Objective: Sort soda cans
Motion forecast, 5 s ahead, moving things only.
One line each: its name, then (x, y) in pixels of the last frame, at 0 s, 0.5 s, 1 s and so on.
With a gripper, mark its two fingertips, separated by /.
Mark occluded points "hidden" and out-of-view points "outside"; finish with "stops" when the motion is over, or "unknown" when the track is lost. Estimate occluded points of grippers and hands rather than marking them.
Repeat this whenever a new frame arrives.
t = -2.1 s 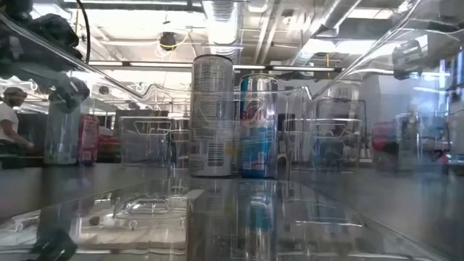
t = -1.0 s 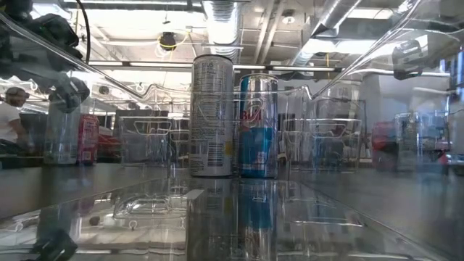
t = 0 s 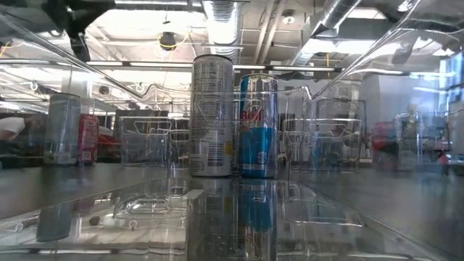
robot's left gripper: outside outside outside outside (160, 31)/(165, 21) (181, 39)/(187, 31) (177, 46)/(186, 39) (174, 54)/(184, 47) (172, 58)/(182, 52) (169, 63)/(179, 58) (169, 63)/(179, 58)
robot's right gripper: (378, 3)/(376, 6) outside outside outside (370, 20)/(388, 34) (400, 64)/(422, 67) (409, 99)/(432, 99) (398, 112)/(421, 112) (390, 119)/(412, 120) (391, 119)/(412, 120) (393, 117)/(408, 117)

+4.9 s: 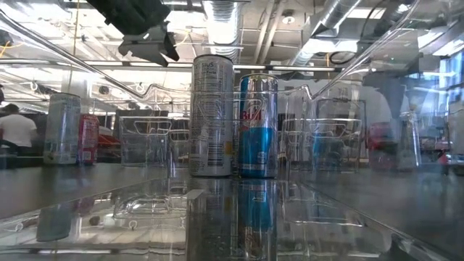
slim silver can: (406, 140) (401, 127) (365, 105) (316, 105) (302, 125) (299, 129) (296, 133) (296, 137) (296, 141) stops
robot's left gripper: (169, 63)/(179, 58) (171, 63)/(180, 57) (172, 61)/(181, 55) (171, 62)/(181, 56) (167, 68)/(176, 61) (166, 69)/(175, 63) (168, 69)/(176, 60) (151, 82)/(158, 71) (151, 83)/(160, 73) (156, 82)/(162, 73) (163, 77)/(167, 69)
robot's right gripper: (393, 118)/(408, 119) (405, 100)/(421, 101) (358, 54)/(371, 61) (306, 80)/(316, 84) (291, 113)/(301, 116) (288, 120)/(299, 122) (285, 116)/(302, 119) (310, 53)/(325, 63) (364, 10)/(381, 32) outside outside

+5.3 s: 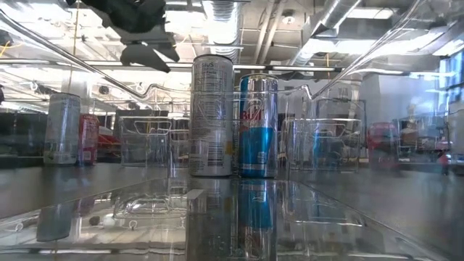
blue Red Bull can: hidden hidden hidden hidden hidden hidden (445, 42) (366, 52) (339, 79) (329, 108) (322, 128)
robot's left gripper: (171, 69)/(179, 59) (173, 65)/(182, 52) (173, 64)/(182, 49) (172, 65)/(181, 51) (172, 65)/(181, 51) (172, 65)/(181, 50) (174, 61)/(182, 43) (174, 60)/(181, 42) (176, 58)/(182, 40) (174, 61)/(183, 44) (173, 63)/(184, 47)
robot's right gripper: outside outside outside outside outside outside outside (358, 35)/(366, 45) (319, 71)/(328, 74) (313, 99)/(319, 99) (315, 115)/(321, 115)

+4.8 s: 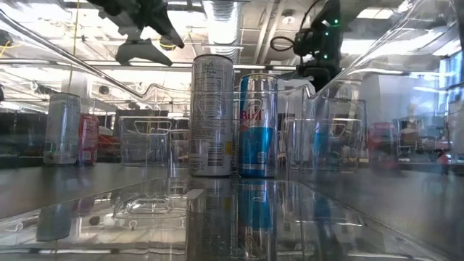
blue Red Bull can: (323, 126) (321, 129) (319, 131) (316, 136) (312, 140) stops
robot's left gripper: (173, 62)/(184, 46) (173, 63)/(184, 47) (173, 64)/(184, 50) (173, 64)/(184, 49) (173, 65)/(184, 49) (159, 68)/(170, 55) (127, 62)/(141, 54) (85, 68)/(106, 62) (58, 74)/(88, 77) (60, 92)/(89, 95) (51, 101)/(79, 105)
robot's right gripper: (318, 109)/(324, 109) (314, 117)/(319, 116) (312, 116)/(318, 116) (308, 126)/(315, 125) (306, 122)/(315, 121) (297, 86)/(309, 87) (280, 55)/(291, 64) (266, 42)/(276, 54) (266, 42)/(276, 54) (267, 43)/(276, 55) (274, 51)/(284, 61)

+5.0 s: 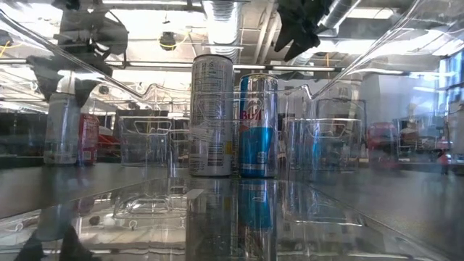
tall white and green can: (62, 129) (65, 129) (92, 109) (119, 89) (141, 85) (153, 104) (166, 123) (172, 136) stops
robot's left gripper: (51, 101)/(79, 105) (62, 106)/(82, 108) (69, 87)/(88, 85) (105, 56)/(122, 51) (145, 64)/(159, 59) (162, 81)/(174, 77) (164, 107)/(175, 107) (166, 119)/(177, 119) (164, 116)/(178, 116) (169, 67)/(180, 60) (203, 12)/outside
robot's right gripper: (274, 51)/(284, 61) (275, 51)/(285, 62) (277, 52)/(287, 62) (279, 52)/(289, 63) (287, 56)/(296, 66) (288, 55)/(297, 65) (294, 48)/(304, 59) (298, 46)/(308, 57) (298, 47)/(309, 58) (293, 45)/(304, 56) (290, 42)/(302, 54)

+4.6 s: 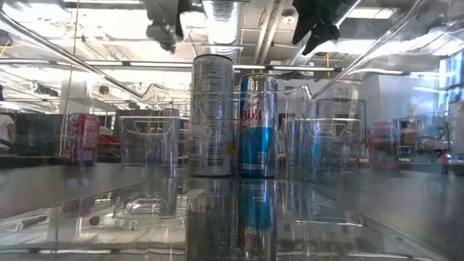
white and yellow Celsius can: (212, 116) (212, 116) (212, 116) (212, 116) (214, 117) (214, 117) (212, 117) (212, 117) (210, 112) (203, 101) (196, 89)
robot's left gripper: (176, 52)/(183, 39) (211, 9)/outside (225, 23)/outside (216, 58)/(199, 26) (224, 71)/(209, 48) (224, 68)/(207, 46) (225, 65)/(206, 47) (227, 76)/(212, 60) (224, 80)/(214, 67) (218, 57)/(213, 46) (204, 53)/(207, 49)
robot's right gripper: (292, 44)/(302, 55) (290, 41)/(302, 53) (308, 43)/(318, 53) (317, 31)/(328, 42) stops

